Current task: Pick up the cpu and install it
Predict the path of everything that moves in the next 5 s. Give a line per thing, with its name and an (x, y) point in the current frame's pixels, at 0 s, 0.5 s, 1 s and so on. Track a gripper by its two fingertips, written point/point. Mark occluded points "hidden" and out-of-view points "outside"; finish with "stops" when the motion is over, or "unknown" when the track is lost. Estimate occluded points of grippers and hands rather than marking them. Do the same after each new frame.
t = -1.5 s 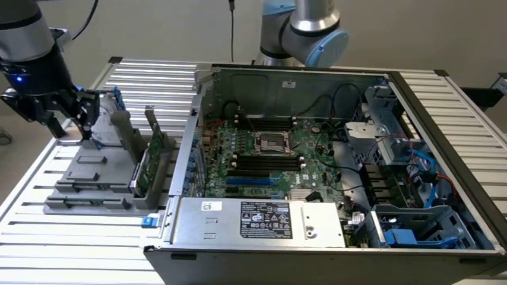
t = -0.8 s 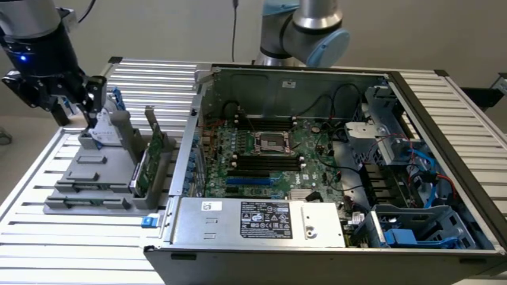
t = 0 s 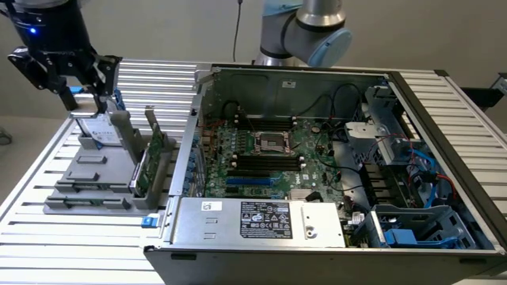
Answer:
square silver CPU: (85, 108) (94, 99) (103, 90) (113, 82) (124, 76) (135, 71) (147, 65) (159, 60) (173, 56) (187, 52) (201, 49)
gripper: (103, 111)/(75, 109) (112, 101)/(83, 99) (121, 92)/(92, 90) (132, 85)/(102, 82) (143, 79)/(113, 76) (154, 74)/(123, 70) (166, 69)/(134, 65) (178, 65)/(147, 60) (191, 61)/(160, 56) (205, 57)/(173, 51) (218, 54)/(187, 47)

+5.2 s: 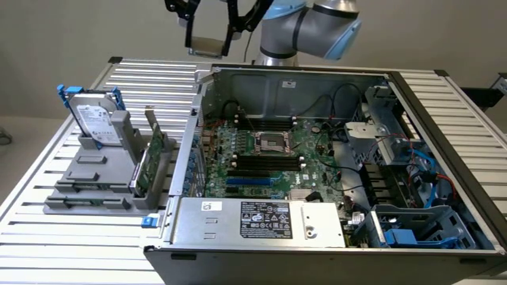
square silver CPU: (207, 48) (220, 48) (233, 48) (247, 48) (260, 48) (267, 49) (271, 51) (274, 53) (278, 55) (280, 57) (280, 59)
gripper: (224, 53)/(193, 46) (239, 53)/(208, 46) (255, 51)/(225, 44) (270, 51)/(241, 45) (278, 52)/(249, 47) (279, 53)/(250, 49) (281, 54)/(253, 50) (290, 55)/(264, 51) (293, 57)/(267, 53) (292, 60)/(267, 56) (291, 63)/(266, 59)

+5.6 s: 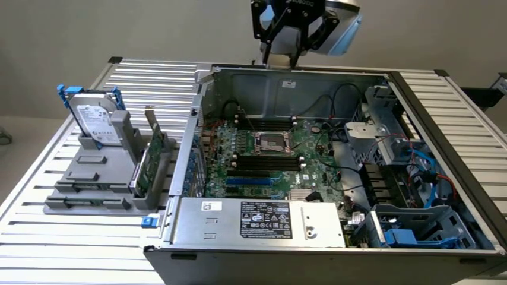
square silver CPU: (279, 62) (279, 64) (279, 67) (279, 71) (279, 74) (280, 77) (280, 80) stops
gripper: (290, 66)/(266, 62) (289, 68)/(266, 64) (289, 71)/(267, 67) (289, 74)/(267, 71) (289, 77)/(268, 74) (290, 80)/(268, 77) (290, 84)/(268, 81) stops

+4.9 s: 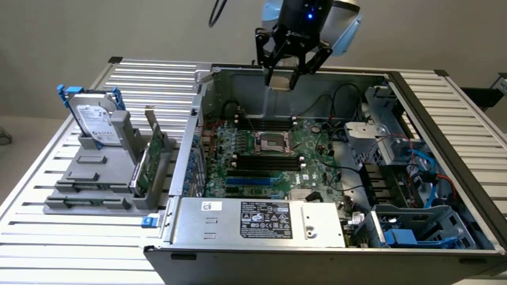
gripper: (289, 87)/(268, 84) (290, 87)/(269, 82) (291, 87)/(270, 81) (291, 87)/(270, 80) (291, 88)/(271, 80) (291, 88)/(272, 79) (292, 89)/(273, 79) (292, 90)/(275, 79) (292, 92)/(276, 80) stops

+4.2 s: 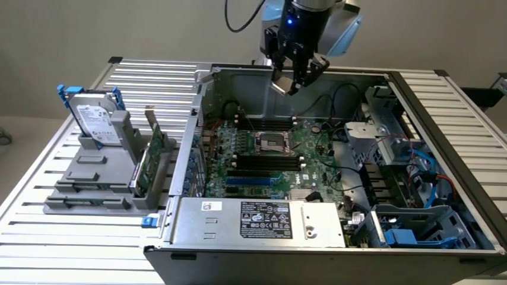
square silver CPU: (283, 85) (283, 87) (283, 89) (281, 91) (279, 93) (279, 95) (280, 97) (280, 99) (280, 101) (278, 103) (276, 106)
gripper: (292, 92)/(277, 80) (292, 94)/(278, 81) (292, 96)/(279, 82) (287, 99)/(275, 86) (285, 101)/(275, 88) (285, 103)/(276, 89) (285, 106)/(278, 92) (285, 108)/(279, 93) (285, 109)/(281, 95) (280, 111)/(277, 97) (279, 114)/(276, 99)

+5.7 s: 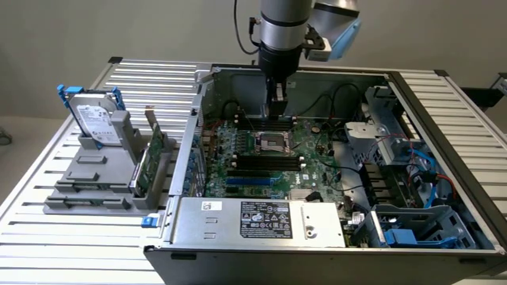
square silver CPU: (273, 110) (272, 112) (272, 115) (272, 118) (273, 121) (273, 125) (273, 128) (273, 131) (273, 133) (273, 135) (273, 138)
gripper: (273, 118)/(271, 103) (273, 122)/(270, 107) (273, 123)/(271, 108) (273, 126)/(271, 111) (273, 130)/(272, 114) (274, 133)/(272, 117) (274, 136)/(273, 120) (274, 139)/(272, 123) (274, 141)/(272, 125) (273, 144)/(272, 128) (273, 146)/(272, 130)

